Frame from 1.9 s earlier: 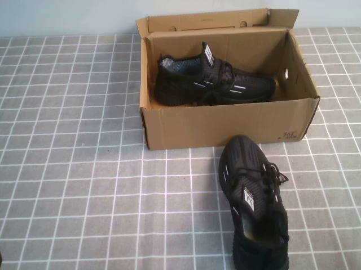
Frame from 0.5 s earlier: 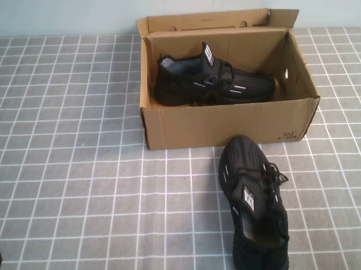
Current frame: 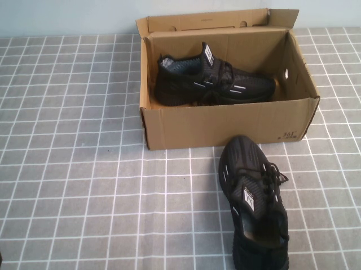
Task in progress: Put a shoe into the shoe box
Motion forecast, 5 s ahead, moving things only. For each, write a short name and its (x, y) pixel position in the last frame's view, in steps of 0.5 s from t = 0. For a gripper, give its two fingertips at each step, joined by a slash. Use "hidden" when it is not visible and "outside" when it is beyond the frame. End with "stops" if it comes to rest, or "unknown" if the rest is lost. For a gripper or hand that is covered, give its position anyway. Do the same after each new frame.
black sneaker: (255, 205) (255, 205) (255, 205) (255, 205) (255, 205) (255, 205) (255, 205) (255, 205) (255, 205) (255, 205) (264, 202)
robot's right gripper: outside outside (259, 174)/(259, 174) (248, 227)/(254, 198) (250, 204)/(260, 180) (248, 220)/(261, 197) (245, 215)/(257, 192) (244, 210)/(259, 189) (249, 202)/(264, 184) (253, 196)/(255, 193) (275, 170)/(276, 169)

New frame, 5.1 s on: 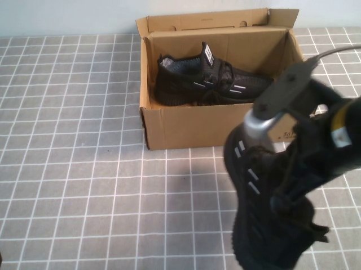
black sneaker: (266, 202) (289, 191) (282, 187) (276, 184) (271, 178) (267, 171) (272, 163) (255, 135) (237, 107) (230, 92) (237, 96)
robot's left gripper: outside outside (0, 258)/(0, 258) outside outside (17, 179)/(17, 179) (99, 101)/(99, 101) (122, 54)/(122, 54) (128, 22)/(128, 22) (157, 37)/(157, 38) (198, 45)/(205, 80)
robot's right gripper: (286, 166)/(287, 165) (304, 146)/(305, 145) (292, 142)/(293, 141) (282, 145)/(282, 144) (276, 137)/(277, 136) (272, 131)/(273, 130) (278, 121)/(279, 120) (300, 31)/(301, 31) (249, 20)/(250, 20) (229, 53)/(229, 52) (244, 56)/(244, 55)

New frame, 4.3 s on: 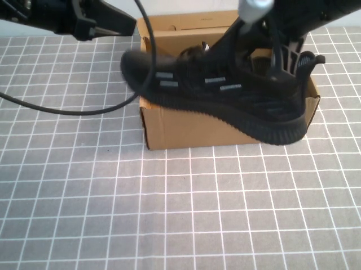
black sneaker: (227, 90) (234, 94) (241, 98) (248, 101) (253, 98) (257, 94) (246, 97) (238, 67) (236, 62) (238, 73) (238, 82)
robot's left gripper: (136, 28)/(136, 28) (188, 45)/(198, 71) (203, 54)/(209, 87) (224, 75)/(228, 106) (226, 87)/(230, 112) (229, 96)/(229, 100) (224, 96)/(225, 97) (218, 58)/(219, 60) (216, 56)/(216, 57) (226, 70)/(226, 71) (226, 71)/(226, 73)
robot's right gripper: (227, 45)/(227, 44) (243, 51)/(243, 50) (245, 59)/(245, 58) (245, 59)/(245, 58) (247, 61)/(246, 60) (247, 63)/(247, 61) (261, 67)/(266, 46) (339, 33)/(341, 31) outside outside outside

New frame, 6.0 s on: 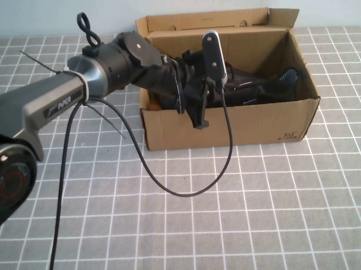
black sneaker: (230, 98) (225, 103) (219, 103) stops
robot's left gripper: (225, 98)/(225, 99) (224, 81)/(228, 98) (218, 8)/(229, 24) (150, 3)/(150, 3) outside (32, 216)/(32, 216) (43, 226)/(43, 226) stops

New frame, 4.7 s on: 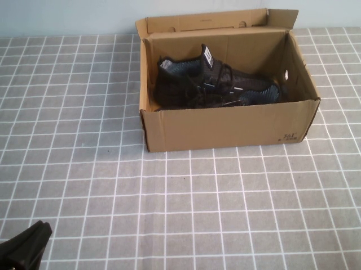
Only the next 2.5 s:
robot's left gripper: (45, 228)/(45, 228) (45, 228)/(45, 228) (45, 228)/(45, 228) (10, 202)/(10, 202) outside outside

